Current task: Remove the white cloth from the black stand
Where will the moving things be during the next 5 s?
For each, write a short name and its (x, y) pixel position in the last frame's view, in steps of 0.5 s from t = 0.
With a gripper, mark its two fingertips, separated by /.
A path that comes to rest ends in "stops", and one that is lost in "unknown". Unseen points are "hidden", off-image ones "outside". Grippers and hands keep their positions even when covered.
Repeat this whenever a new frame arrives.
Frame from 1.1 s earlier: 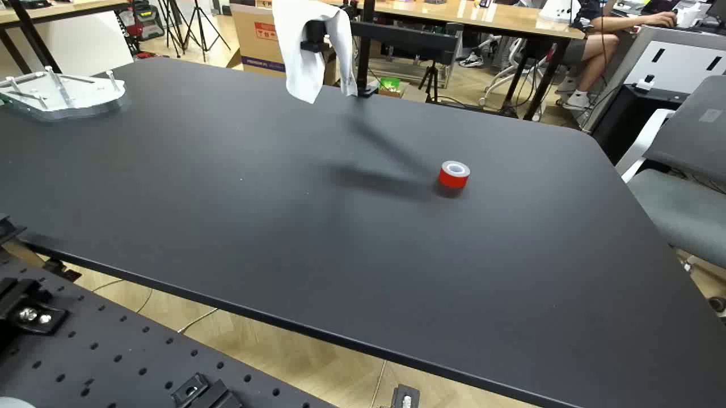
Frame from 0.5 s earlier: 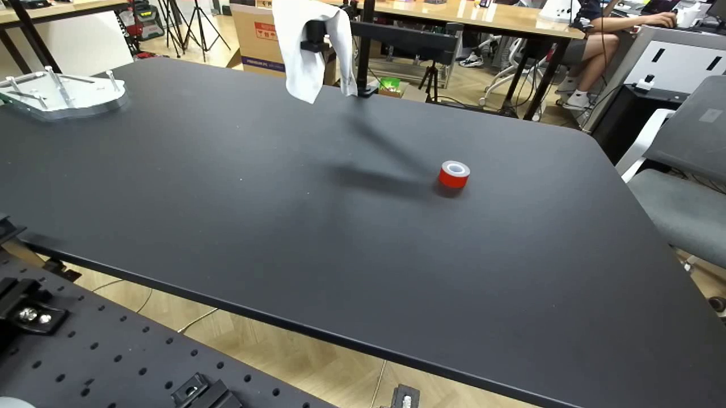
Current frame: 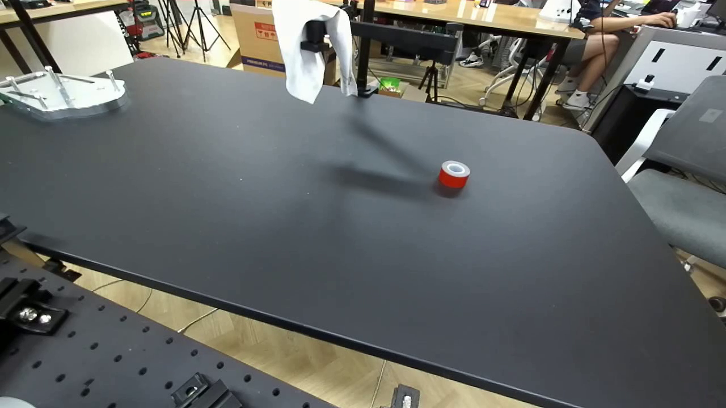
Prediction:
white cloth: (310, 43) (310, 43) (310, 43) (310, 43) (310, 43) (312, 46) (318, 46) (347, 31) (376, 16) (403, 11) (412, 43)
black robot gripper: outside outside outside outside (270, 18)/(321, 5) (287, 14)/(313, 6) (302, 10)/(306, 8) outside outside outside outside

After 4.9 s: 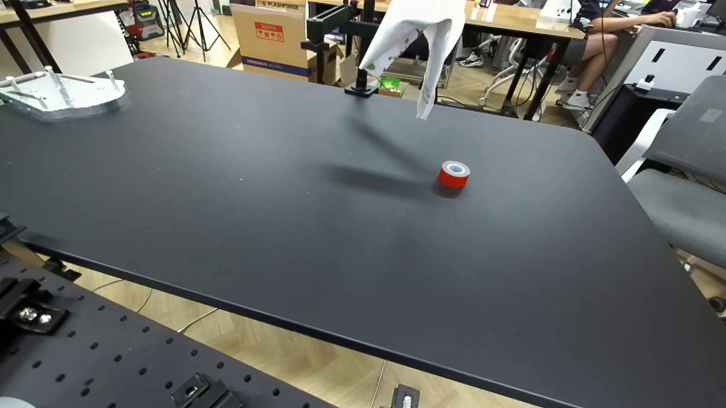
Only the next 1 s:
white cloth: (417, 36) (396, 62) (384, 136)

